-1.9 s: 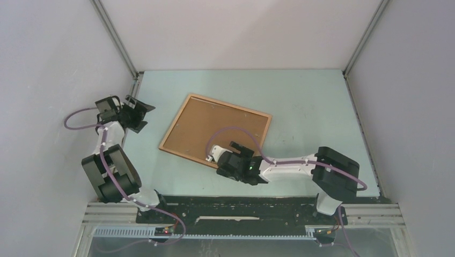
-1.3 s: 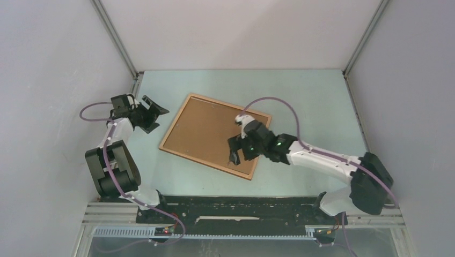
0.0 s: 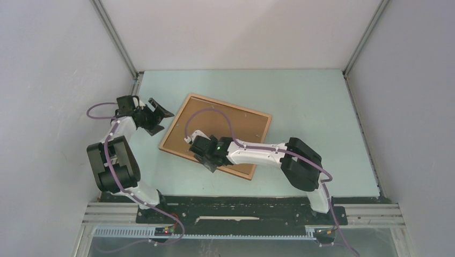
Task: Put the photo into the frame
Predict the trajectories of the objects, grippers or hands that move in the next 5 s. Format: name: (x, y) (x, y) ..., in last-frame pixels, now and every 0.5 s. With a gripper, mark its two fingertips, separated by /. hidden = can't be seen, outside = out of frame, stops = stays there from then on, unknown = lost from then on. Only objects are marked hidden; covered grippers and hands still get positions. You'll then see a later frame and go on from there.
robot's left gripper: (164, 127)/(173, 115) (164, 126)/(173, 114) (164, 125)/(173, 113) (166, 130)/(175, 117) (167, 131)/(175, 118) (167, 131)/(175, 118) (167, 131)/(178, 119) (170, 131)/(180, 118) (173, 129)/(184, 117) (174, 126)/(184, 114) (175, 125)/(185, 113)
robot's right gripper: (214, 163)/(223, 153) (214, 164)/(223, 154) (213, 161)/(224, 151) (212, 158)/(223, 149) (209, 155)/(220, 146) (208, 151)/(219, 143) (207, 154)/(223, 144) (245, 133)/(260, 133) (255, 132)/(268, 135) (258, 129)/(271, 130) (258, 130)/(271, 131)

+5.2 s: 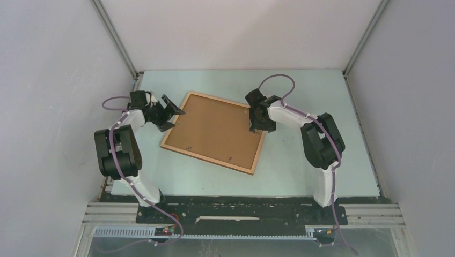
wooden picture frame: (218, 130) (218, 130) (218, 130) (218, 130) (226, 135) (234, 140) (238, 140) (241, 140) stops
robot's left gripper: (175, 125)/(185, 113) (175, 124)/(185, 112) (176, 125)/(185, 113) (167, 128)/(179, 117) (177, 139)/(188, 128) (186, 151)/(197, 141) (188, 152)/(198, 142) (193, 157)/(201, 145) (191, 155)/(199, 143) stops
robot's right gripper: (256, 131)/(269, 131) (257, 132)/(269, 132) (264, 131)/(265, 131) (264, 131)/(265, 131) (268, 134)/(274, 135) (274, 138)/(284, 139) (276, 132)/(284, 133) (269, 131)/(278, 133) (276, 126)/(288, 128) stops

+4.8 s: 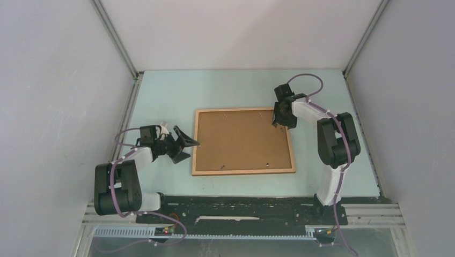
robot's left gripper: (190, 155)/(198, 143) (189, 154)/(197, 142) (188, 154)/(196, 142) (188, 154)/(196, 142) (188, 154)/(195, 142) (187, 154)/(195, 142) (194, 156)/(202, 145) (204, 170)/(214, 160) (198, 141)/(210, 134) (193, 118)/(208, 111) (196, 120)/(210, 112)
robot's right gripper: (278, 126)/(289, 128) (280, 128)/(291, 130) (283, 130)/(294, 132) (283, 130)/(294, 132) (287, 129)/(288, 129) (280, 128)/(290, 131) (277, 128)/(288, 131) (262, 105)/(274, 107) (279, 115)/(292, 118) (280, 147)/(293, 152) (275, 144)/(286, 150)

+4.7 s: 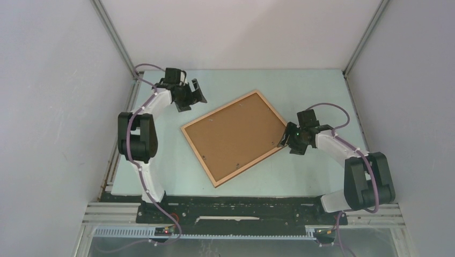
wooden picture frame: (237, 135) (237, 141) (237, 145) (238, 145) (238, 145) (237, 145) (237, 145) (237, 145) (236, 142) stops
robot's left gripper: (192, 109)/(206, 102) (196, 127)/(209, 119) (194, 150)/(207, 140) (192, 147)/(206, 139) (191, 147)/(205, 139) (191, 146)/(206, 139) (191, 144)/(205, 136) (190, 141)/(204, 133) (192, 152)/(205, 143) (199, 161)/(213, 153) (190, 145)/(205, 138)
robot's right gripper: (279, 146)/(290, 151) (273, 140)/(282, 147) (271, 137)/(282, 142) (276, 136)/(287, 139) (277, 134)/(284, 136) (280, 132)/(280, 132) (275, 130)/(284, 134) (275, 130)/(283, 134) (267, 120)/(276, 122) (256, 108)/(265, 110) (273, 129)/(285, 131)

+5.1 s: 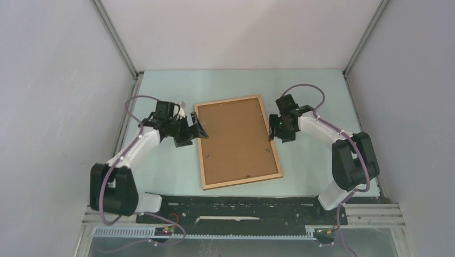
wooden picture frame: (235, 141) (235, 141) (235, 141) (235, 141) (235, 141) (232, 139) (228, 136) stops
robot's left gripper: (192, 143)/(207, 136) (197, 142)/(211, 136) (198, 141)/(212, 134) (198, 140)/(212, 134) (198, 141)/(212, 134) (193, 150)/(207, 142) (203, 167)/(219, 161) (223, 177)/(238, 176) (216, 140)/(230, 139) (204, 133)/(219, 129) (205, 133)/(219, 129)
robot's right gripper: (270, 140)/(283, 141) (266, 152)/(279, 151) (267, 149)/(279, 149) (268, 149)/(276, 149) (272, 149)/(275, 149) (265, 144)/(275, 146) (252, 126)/(263, 127) (245, 108)/(257, 110) (269, 137)/(282, 141) (266, 153)/(275, 158) (269, 149)/(270, 150)

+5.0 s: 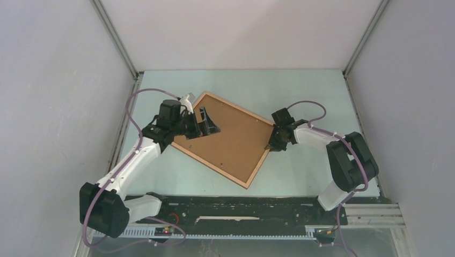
wooden picture frame: (225, 136) (225, 143) (225, 145) (225, 146) (226, 145) (227, 145) (232, 139) (235, 136) (235, 136) (233, 137) (230, 140)
robot's left gripper: (205, 133)/(219, 130) (206, 134)/(220, 131) (207, 136)/(221, 133) (202, 137)/(216, 134) (200, 137)/(215, 133) (194, 133)/(209, 128) (189, 131)/(203, 125) (196, 122)/(208, 112) (196, 109)/(210, 101) (193, 123)/(207, 116) (188, 143)/(202, 135)
robot's right gripper: (269, 149)/(269, 149) (271, 143)/(271, 143) (268, 138)/(277, 139) (268, 143)/(275, 143) (271, 150)/(274, 150) (275, 143)/(276, 143) (276, 122)/(284, 117) (271, 130)/(288, 127) (271, 154)/(285, 161) (263, 150)/(274, 159) (260, 137)/(272, 144)

